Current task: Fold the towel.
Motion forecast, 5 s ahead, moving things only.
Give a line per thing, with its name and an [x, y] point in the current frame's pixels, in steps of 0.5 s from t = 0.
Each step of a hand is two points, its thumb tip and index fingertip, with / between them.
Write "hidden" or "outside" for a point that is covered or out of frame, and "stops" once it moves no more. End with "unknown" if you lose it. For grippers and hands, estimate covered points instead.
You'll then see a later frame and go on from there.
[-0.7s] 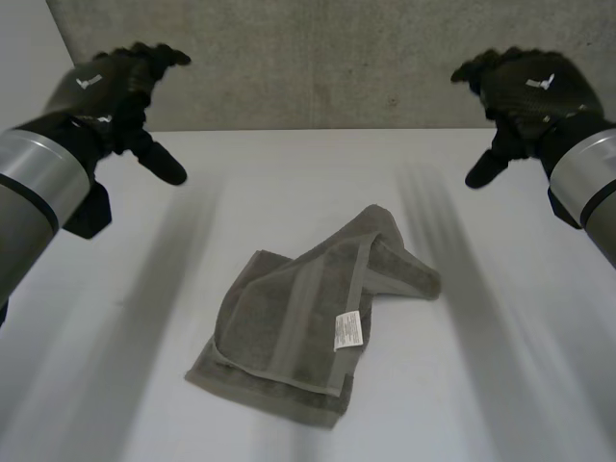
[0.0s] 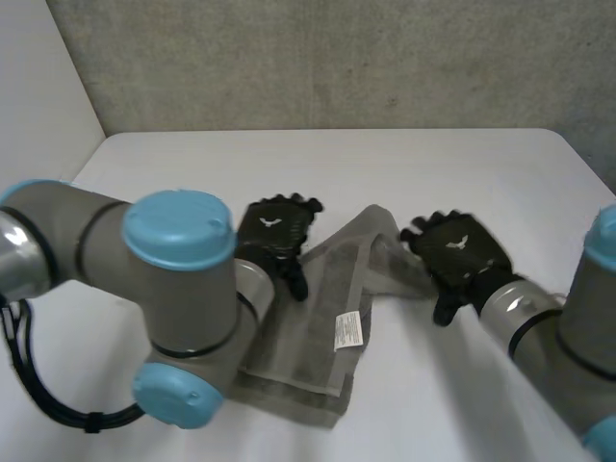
grey towel: [307, 316] [307, 316] [308, 315] [310, 314] [341, 301] [392, 280] [443, 259] [398, 248] [361, 165] [340, 149] [337, 254]
left five-fingered robot hand: [301, 295]/[320, 207] [233, 294]/[247, 207] [207, 296]/[219, 209] [208, 301]/[220, 213] [223, 308]/[236, 233] [249, 315]/[262, 262] [274, 322]/[288, 292] [247, 237]/[259, 200] [208, 137]/[216, 90] [177, 168]/[188, 131] [167, 281]/[178, 254]
right five-fingered robot hand: [440, 321]/[403, 235] [348, 376]/[316, 297] [323, 365]/[295, 302] [341, 335]/[315, 285] [409, 272]/[388, 230] [511, 177]/[497, 140] [613, 82]/[606, 50] [561, 152]/[541, 108] [523, 119]/[507, 75] [515, 165]/[491, 117] [535, 284]/[500, 247]

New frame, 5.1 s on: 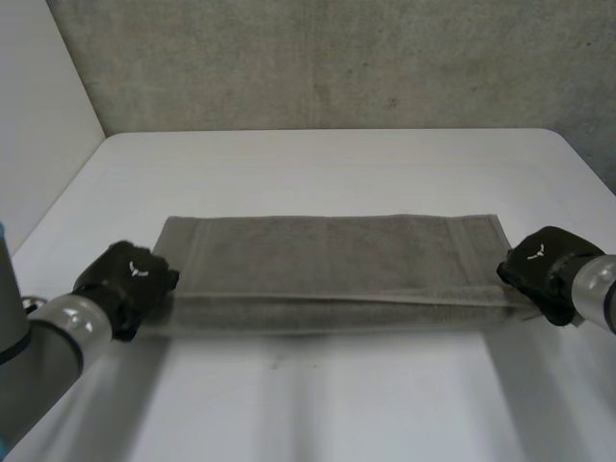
grey towel: [336, 274] [337, 265] [340, 259] [349, 260] [358, 261] [385, 269] [344, 274] [335, 275] [319, 271] [298, 270] [296, 274]
left five-fingered robot hand: [166, 303]/[176, 279] [201, 232]/[213, 202] [218, 202]/[232, 160] [208, 234]/[222, 169] [198, 266]/[213, 178] [197, 273]/[211, 180] [197, 273]/[210, 180] [249, 295]/[271, 204] [248, 290]/[270, 199] [200, 259]/[211, 166] [240, 268]/[251, 178]
right five-fingered robot hand: [539, 308]/[501, 272] [507, 236]/[485, 207] [498, 206]/[486, 179] [527, 239]/[513, 207] [555, 272]/[539, 235] [494, 212]/[470, 168] [297, 300]/[257, 259] [374, 323]/[347, 272] [360, 304]/[334, 254] [274, 307]/[231, 251] [314, 301]/[280, 229]

